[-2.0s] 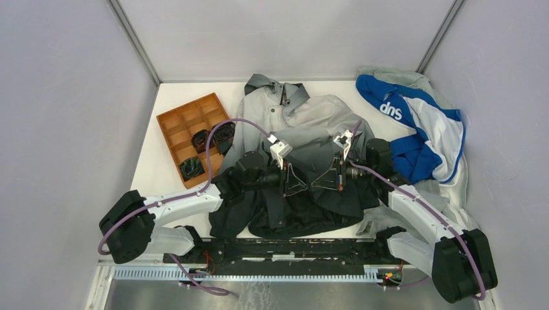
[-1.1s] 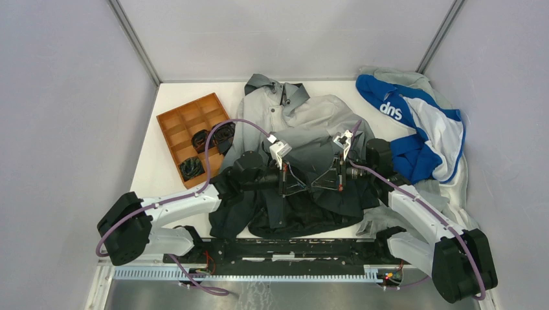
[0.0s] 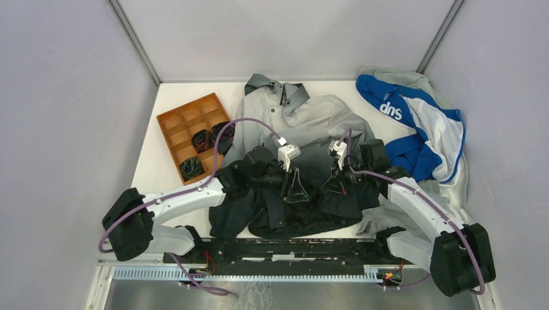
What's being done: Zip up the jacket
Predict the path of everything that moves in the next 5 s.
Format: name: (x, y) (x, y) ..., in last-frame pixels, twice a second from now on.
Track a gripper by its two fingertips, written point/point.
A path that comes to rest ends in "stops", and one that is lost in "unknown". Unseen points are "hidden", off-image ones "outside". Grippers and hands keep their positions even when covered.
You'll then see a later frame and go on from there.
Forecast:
robot's left gripper: (302, 192)/(309, 198) (289, 179)/(297, 184) (284, 180)/(292, 184) (280, 180)/(289, 184) (271, 190)/(281, 194) (266, 212)/(277, 213) (272, 218)/(283, 219) (281, 216)/(283, 216) (283, 212)/(283, 212) (287, 204)/(287, 204) (285, 201)/(285, 201)
robot's right gripper: (322, 186)/(322, 186) (326, 195)/(326, 195) (326, 196)/(328, 192) (325, 196)/(330, 187) (327, 193)/(334, 177) (323, 190)/(325, 172) (313, 205)/(312, 187) (308, 203)/(308, 186) (312, 198)/(313, 182) (323, 182)/(328, 167) (330, 189)/(335, 174)

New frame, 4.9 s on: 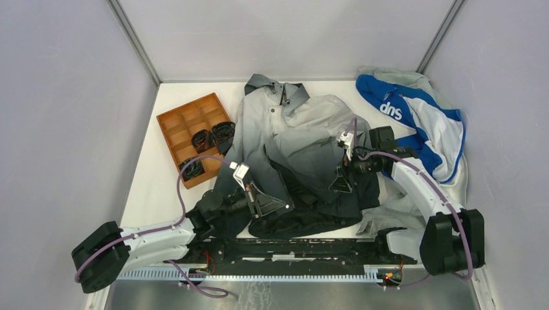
robot's left gripper: (286, 201)/(286, 201) (284, 201)/(284, 201) (284, 201)/(284, 201) (283, 201)/(283, 201) (292, 194)/(292, 194) (298, 188)/(298, 188) (294, 178)/(294, 178) (292, 167)/(292, 167) (295, 164)/(295, 164) stops
robot's right gripper: (329, 187)/(334, 173) (332, 196)/(335, 182) (327, 202)/(330, 192) (327, 197)/(327, 196) (322, 190)/(322, 189) (319, 187)/(319, 187) (316, 173)/(316, 173) (314, 165)/(314, 165) stops

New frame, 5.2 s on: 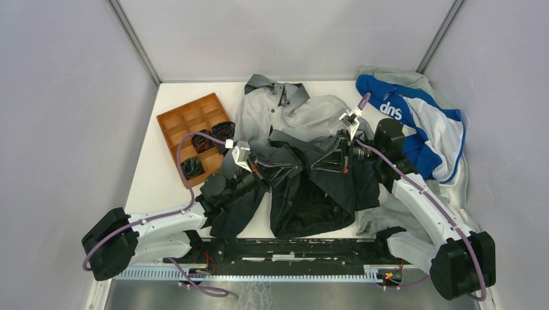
robot's left gripper: (294, 163)/(294, 163) (293, 162)/(293, 162) (295, 163)/(295, 163) (296, 163)/(296, 163) (301, 169)/(301, 169) (301, 176)/(301, 176) (303, 185)/(303, 185) (304, 180)/(304, 180) (302, 188)/(302, 188) (303, 196)/(303, 196) (302, 201)/(302, 201)
robot's right gripper: (311, 165)/(311, 164) (311, 166)/(311, 165) (311, 165)/(311, 164) (311, 163)/(311, 163) (311, 164)/(310, 164) (310, 168)/(310, 167) (310, 174)/(310, 174) (310, 173)/(310, 173) (312, 179)/(312, 179) (314, 188)/(315, 186) (322, 172)/(324, 163)

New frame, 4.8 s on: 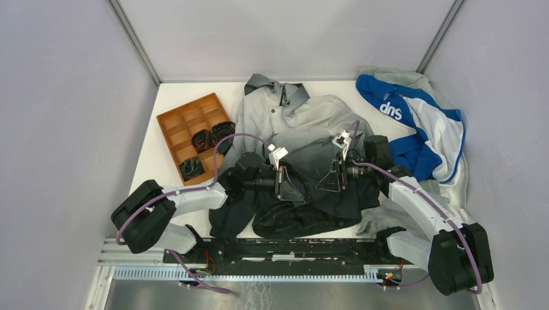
robot's left gripper: (303, 198)/(303, 198) (302, 201)/(302, 201) (300, 204)/(300, 204) (298, 205)/(298, 205) stops
robot's right gripper: (316, 186)/(319, 181) (321, 186)/(318, 174) (313, 199)/(309, 190) (307, 203)/(303, 193) (306, 209)/(302, 198) (306, 211)/(301, 202) (305, 212)/(302, 204) (305, 213)/(303, 208) (305, 214)/(303, 210) (303, 211)/(303, 211) (304, 204)/(304, 204)

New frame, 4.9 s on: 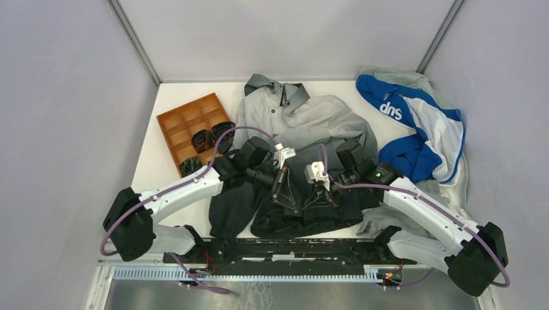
robot's left gripper: (296, 208)/(296, 208) (296, 208)/(296, 208) (278, 197)/(292, 199) (276, 212)/(291, 208) (276, 209)/(291, 199) (276, 209)/(290, 197) (286, 206)/(297, 198) (294, 204)/(294, 203) (292, 212)/(292, 212) (287, 219)/(287, 219) (285, 218)/(285, 218)
robot's right gripper: (304, 206)/(304, 206) (304, 202)/(304, 202) (305, 200)/(305, 200) (302, 198)/(302, 198) (301, 199)/(301, 199) (301, 199)/(301, 199) (299, 198)/(299, 198) (299, 189)/(299, 189) (297, 181)/(297, 181) (289, 168)/(289, 168) (276, 154)/(276, 154)

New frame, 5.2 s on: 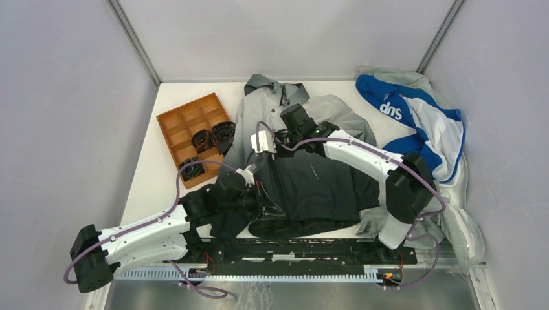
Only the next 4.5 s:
robot's left gripper: (284, 215)/(285, 215) (285, 214)/(285, 214) (287, 213)/(287, 213) (274, 224)/(286, 216) (277, 189)/(294, 186) (284, 176)/(297, 174) (295, 175)/(295, 175) (291, 182)/(291, 182) (287, 186)/(287, 186) (297, 191)/(297, 191)
robot's right gripper: (272, 150)/(272, 150) (270, 133)/(270, 133) (279, 118)/(279, 118) (295, 129)/(295, 129) (291, 145)/(291, 145) (292, 150)/(292, 150) (294, 151)/(294, 151) (284, 148)/(284, 148) (283, 152)/(283, 152) (310, 157)/(310, 157)

